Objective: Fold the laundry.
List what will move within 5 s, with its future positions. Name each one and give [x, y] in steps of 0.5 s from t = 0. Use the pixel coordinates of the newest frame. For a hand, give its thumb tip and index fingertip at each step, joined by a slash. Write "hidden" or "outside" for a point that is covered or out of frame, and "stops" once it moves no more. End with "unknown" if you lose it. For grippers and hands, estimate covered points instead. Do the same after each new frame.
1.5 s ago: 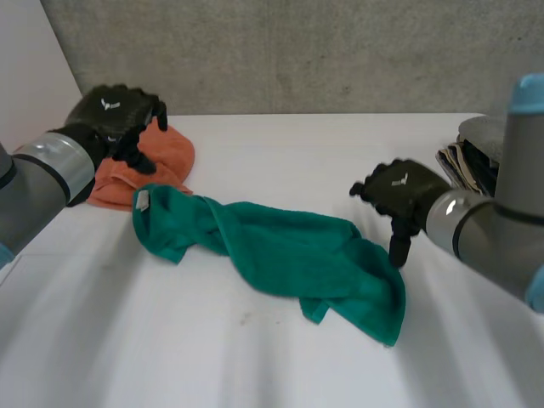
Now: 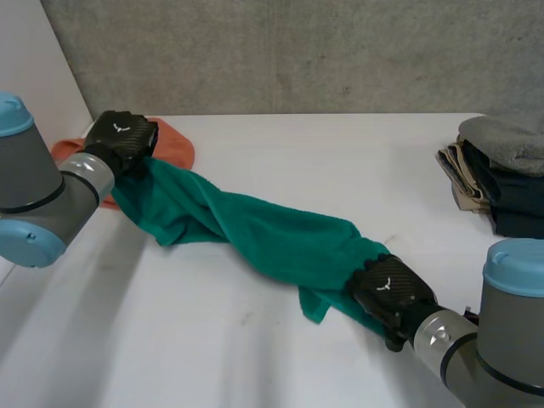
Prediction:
green towel: [259, 241] [265, 230] [271, 219] [276, 208] [278, 204] [279, 199] [280, 195] [294, 228] [308, 262] [289, 56] [282, 154]
left robot hand: [141, 173]/[153, 153] [137, 158]/[148, 139] [132, 144]/[143, 126] [128, 129]/[139, 112] [126, 165]/[137, 142] [124, 201]/[135, 172] [122, 236]/[133, 201] [118, 254]/[134, 224] [113, 272]/[136, 247] outside [147, 216]/[159, 197]
right robot hand: [390, 343]/[353, 294] [406, 274]/[375, 237] [422, 205]/[398, 179] [439, 136]/[421, 122] [432, 163]/[414, 145] [424, 189]/[408, 169] [417, 216]/[401, 192] [438, 236]/[419, 215] [459, 257]/[437, 237] outside [426, 202]/[410, 184]

